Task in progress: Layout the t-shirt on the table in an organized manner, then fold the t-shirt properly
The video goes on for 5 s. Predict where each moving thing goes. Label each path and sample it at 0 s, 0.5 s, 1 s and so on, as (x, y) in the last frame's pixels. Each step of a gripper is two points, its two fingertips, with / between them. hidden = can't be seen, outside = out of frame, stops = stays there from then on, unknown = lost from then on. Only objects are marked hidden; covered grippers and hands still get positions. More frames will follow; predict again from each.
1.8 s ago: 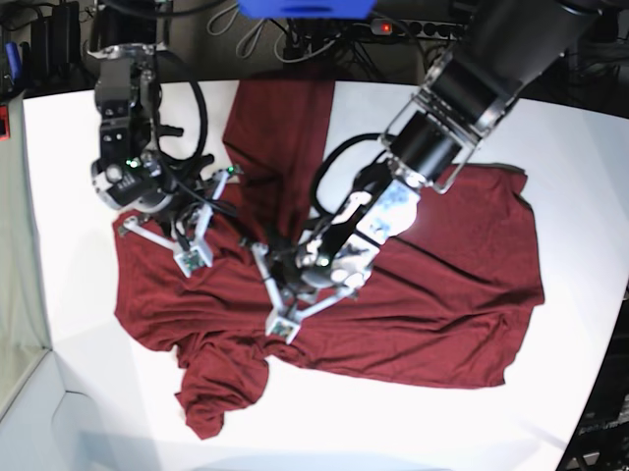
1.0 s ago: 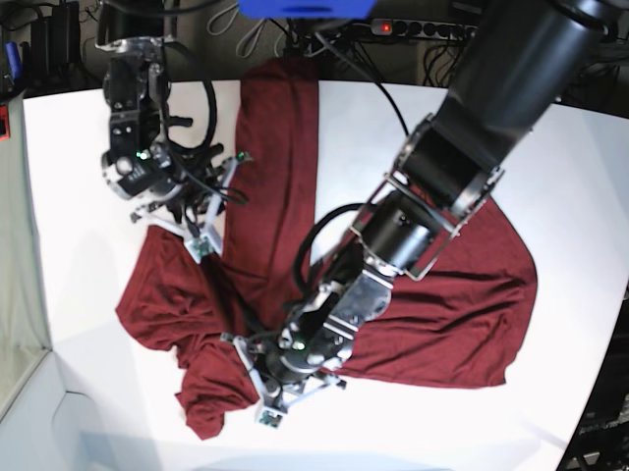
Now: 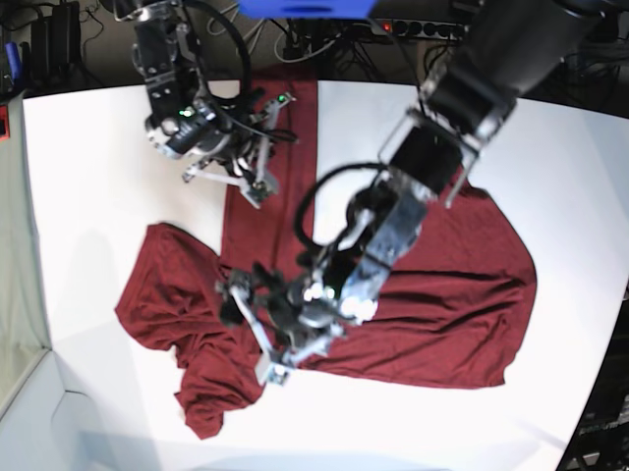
dark red long-sleeved t-shirt: (329, 282) (329, 282) (329, 282) (329, 283) (344, 288) (345, 295) (333, 295) (299, 286) (284, 277) (280, 274) (285, 274)
robot's left gripper: (275, 340)/(230, 321) (271, 212)/(229, 192) (281, 174)/(241, 151) (281, 168)/(244, 143) (376, 218)/(340, 192) (458, 250)/(420, 228) (488, 252)/(450, 231) (470, 258)/(431, 234) (492, 282)/(451, 260) (466, 254)/(450, 247) (506, 282)/(489, 275)
robot's right gripper: (266, 156)/(264, 157) (186, 195)/(185, 196) (149, 220)/(148, 221) (145, 225)/(144, 226) (159, 234)/(157, 234) (184, 266)/(183, 266) (167, 253)/(166, 253) (88, 235)/(87, 235) (70, 233)/(69, 233) (79, 237)/(77, 237) (95, 213)/(93, 214)

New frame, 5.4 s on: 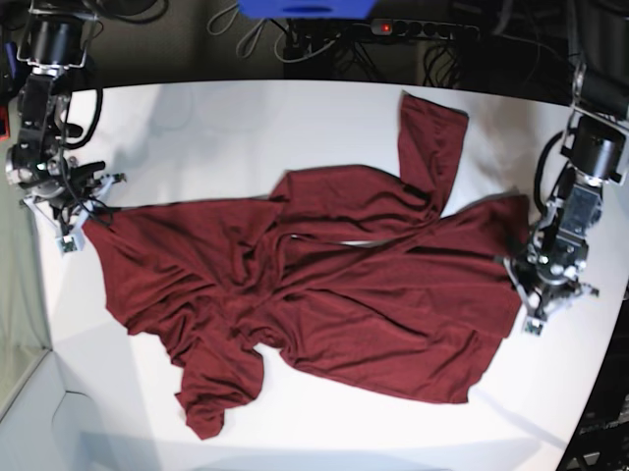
dark red long-sleeved t-shirt: (310, 278) (310, 278) (294, 268) (279, 257) (268, 250) (267, 248) (275, 248) (285, 247) (289, 244) (290, 243) (330, 254)
robot's left gripper: (543, 295)/(527, 289) (547, 308)/(529, 305) (534, 272)/(517, 269) (539, 271)/(522, 269) (537, 296)/(519, 293) (498, 239)/(480, 237) (514, 237)/(497, 233) (540, 214)/(523, 211) (547, 294)/(528, 293) (441, 336)/(423, 333) (517, 319)/(501, 315)
robot's right gripper: (93, 216)/(92, 217) (110, 238)/(109, 238) (137, 222)/(135, 222) (115, 179)/(114, 180) (66, 179)/(65, 180) (94, 246)/(92, 246) (131, 269)/(130, 269) (165, 280)/(164, 281) (125, 305)/(124, 305) (120, 315)/(119, 315) (128, 292)/(127, 292)

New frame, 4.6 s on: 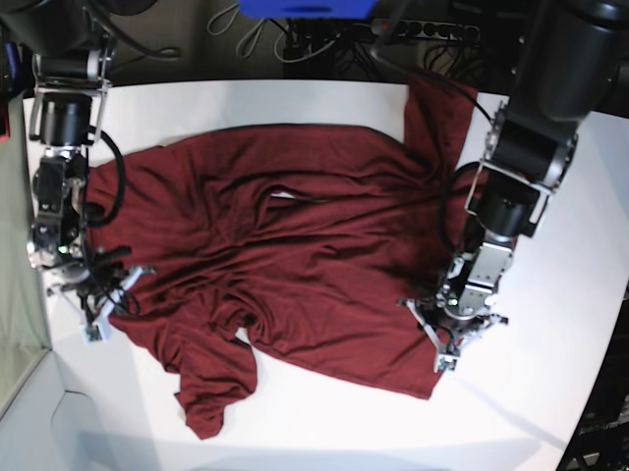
dark red long-sleeved t-shirt: (290, 243) (340, 256) (350, 259) (352, 258) (348, 260) (339, 259) (326, 255) (320, 253) stops
robot's left gripper: (445, 334)/(428, 331) (534, 312)/(518, 309) (520, 318)/(504, 315) (531, 320)/(513, 320) (525, 199)/(507, 198) (556, 206)/(539, 203) (547, 268)/(528, 265) (504, 174)/(484, 168) (470, 137)/(450, 133) (479, 129)/(463, 126) (513, 131)/(512, 131)
robot's right gripper: (124, 314)/(123, 314) (130, 286)/(129, 287) (150, 282)/(148, 283) (153, 239)/(152, 240) (162, 230)/(161, 230) (130, 232)/(129, 232) (105, 231)/(104, 231) stops

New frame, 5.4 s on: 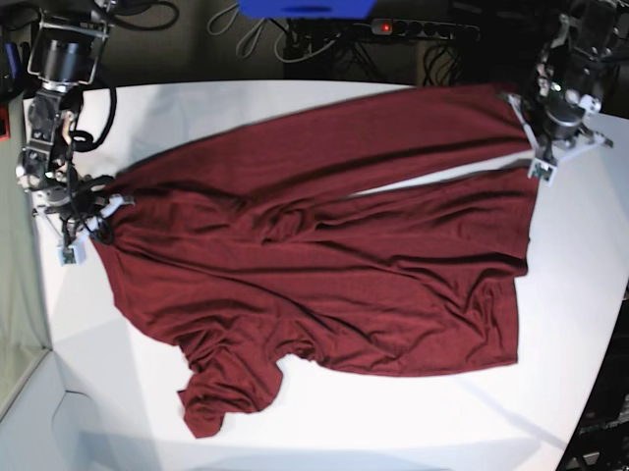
dark red long-sleeved t-shirt: (323, 245) (319, 248) (312, 246) (313, 244) (313, 244) (313, 244) (314, 246) (314, 246) (314, 248) (312, 250) (309, 251)
robot's left gripper: (543, 140)/(541, 139) (560, 189)/(559, 188) (552, 184)/(545, 179) (598, 244)/(586, 238) (472, 276)/(461, 269) (474, 273)/(464, 267) (471, 302)/(460, 298) (477, 332)/(465, 329) (493, 305)/(480, 303) (503, 243)/(491, 240) (517, 257)/(506, 254)
robot's right gripper: (106, 234)/(105, 234) (99, 212)/(98, 213) (90, 211)/(89, 211) (94, 229)/(92, 229) (140, 287)/(139, 287) (172, 279)/(171, 280) (169, 306)/(168, 306) (159, 344)/(157, 344) (152, 313)/(150, 314) (167, 256)/(166, 257) (150, 259)/(148, 260)

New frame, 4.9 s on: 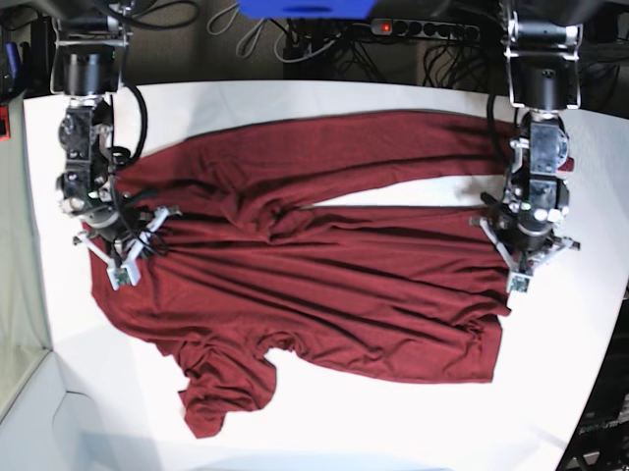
dark red long-sleeved t-shirt: (310, 251) (308, 251) (308, 251) (308, 251) (307, 250) (307, 243) (307, 242) (307, 241) (307, 240) (304, 236) (305, 235)
robot's left gripper: (515, 254)/(504, 251) (516, 258)/(505, 255) (516, 258)/(505, 255) (517, 258)/(505, 255) (518, 258)/(506, 255) (518, 258)/(507, 255) (529, 252)/(502, 244) (524, 244)/(497, 235) (528, 240)/(501, 230) (528, 229)/(500, 220) (569, 249)/(540, 242)
robot's right gripper: (150, 255)/(148, 255) (144, 283)/(141, 284) (212, 233)/(194, 239) (240, 195)/(223, 203) (225, 186)/(223, 186) (232, 148)/(230, 149) (233, 139)/(219, 148) (171, 187)/(157, 193) (150, 174)/(138, 178) (141, 151)/(129, 156) (125, 210)/(113, 215)

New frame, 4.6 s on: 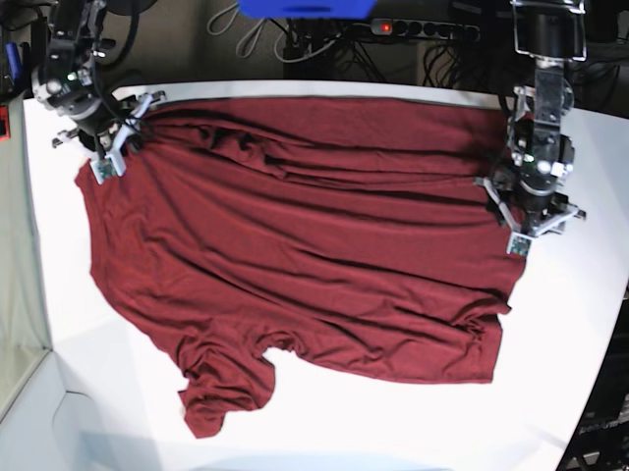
robot's left gripper: (529, 230)/(501, 220) (575, 261)/(546, 255) (490, 335)/(462, 329) (464, 359)/(436, 353) (470, 324)/(442, 318) (482, 303)/(454, 297) (492, 295)/(465, 288) (470, 363)/(442, 357) (477, 336)/(451, 331) (506, 366)/(479, 362) (525, 337)/(495, 331)
robot's right gripper: (140, 150)/(128, 155) (123, 224)/(110, 229) (132, 290)/(120, 292) (181, 336)/(170, 338) (188, 329)/(177, 328) (155, 330)/(144, 330) (143, 342)/(131, 342) (116, 380)/(104, 380) (103, 322)/(91, 321) (93, 293)/(80, 293) (58, 235)/(42, 236)

